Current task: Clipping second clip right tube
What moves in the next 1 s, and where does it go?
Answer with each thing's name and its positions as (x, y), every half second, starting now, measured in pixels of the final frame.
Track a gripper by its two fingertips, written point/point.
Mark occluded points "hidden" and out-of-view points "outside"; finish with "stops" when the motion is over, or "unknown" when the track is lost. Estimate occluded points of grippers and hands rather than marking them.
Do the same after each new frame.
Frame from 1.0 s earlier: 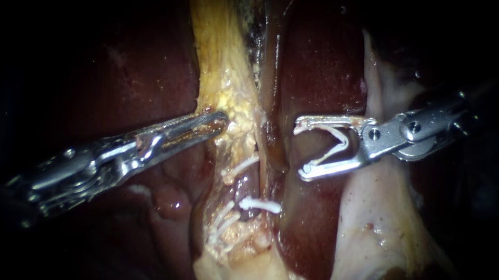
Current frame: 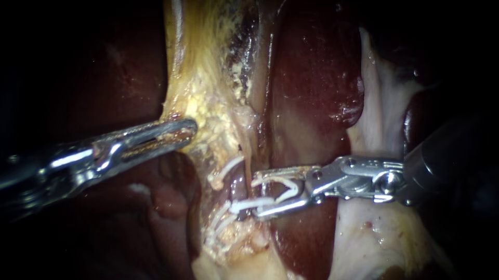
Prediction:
white surgical clip: (276, 191) (260, 189) (254, 189)
right gripper: (254, 173)/(257, 214) (240, 170)/(235, 209) (230, 184)/(229, 194)

